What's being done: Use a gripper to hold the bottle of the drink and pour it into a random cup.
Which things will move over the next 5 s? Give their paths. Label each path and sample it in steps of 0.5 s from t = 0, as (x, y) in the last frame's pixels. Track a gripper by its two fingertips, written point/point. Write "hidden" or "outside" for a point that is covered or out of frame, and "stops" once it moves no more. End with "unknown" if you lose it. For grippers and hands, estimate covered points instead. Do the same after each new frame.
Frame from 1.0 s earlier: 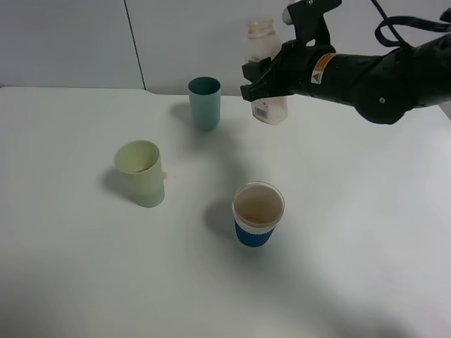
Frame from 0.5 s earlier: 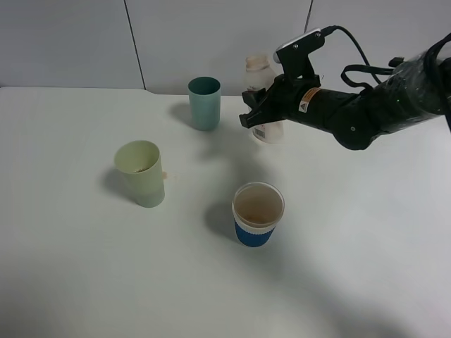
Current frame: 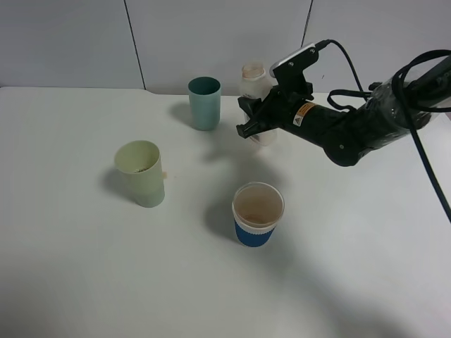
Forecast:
translucent plastic drink bottle: (258, 105) (254, 110) (252, 119) (252, 120) (253, 120) (253, 121) (253, 124) stops
black robot gripper: (238, 131)/(240, 102) (236, 138)/(236, 106) (235, 147)/(235, 114) (235, 147)/(235, 115) (235, 143)/(236, 113) (235, 143)/(234, 114) (236, 141)/(225, 116) (244, 108)/(229, 83) (277, 49)/(261, 26) outside outside

